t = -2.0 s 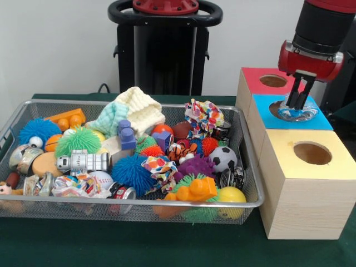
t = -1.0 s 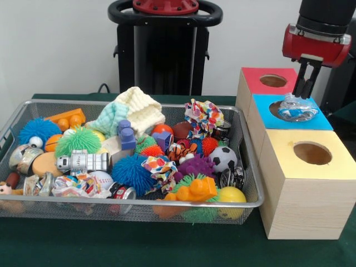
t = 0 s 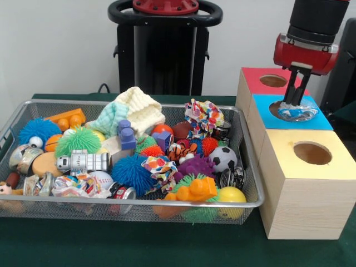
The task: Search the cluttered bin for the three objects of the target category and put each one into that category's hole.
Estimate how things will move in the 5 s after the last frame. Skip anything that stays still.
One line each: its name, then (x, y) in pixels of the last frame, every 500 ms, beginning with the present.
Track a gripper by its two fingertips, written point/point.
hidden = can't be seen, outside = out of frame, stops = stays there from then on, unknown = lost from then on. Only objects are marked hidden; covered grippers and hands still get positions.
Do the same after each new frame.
crushed clear plastic bottle: (298, 110) (300, 108) (304, 106) (303, 108) (301, 109) hidden hidden hidden hidden hidden hidden
gripper: (288, 102)/(288, 102) (292, 107)/(292, 107) (300, 105)/(300, 105) (297, 111)/(297, 111) (293, 113)/(293, 113) (267, 145)/(267, 145) (267, 147)/(267, 147) (273, 140)/(273, 140) (287, 115)/(287, 115) (293, 109)/(293, 109) (302, 92)/(302, 92)

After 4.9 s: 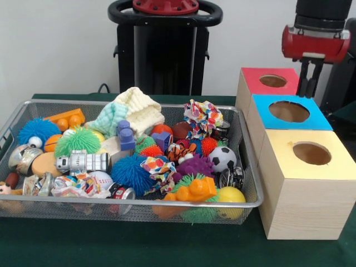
gripper: (301, 95)/(301, 95) (311, 66)/(311, 66) (308, 57)/(308, 57) (304, 61)/(304, 61) (298, 62)/(298, 62) (295, 62)/(295, 62) stops

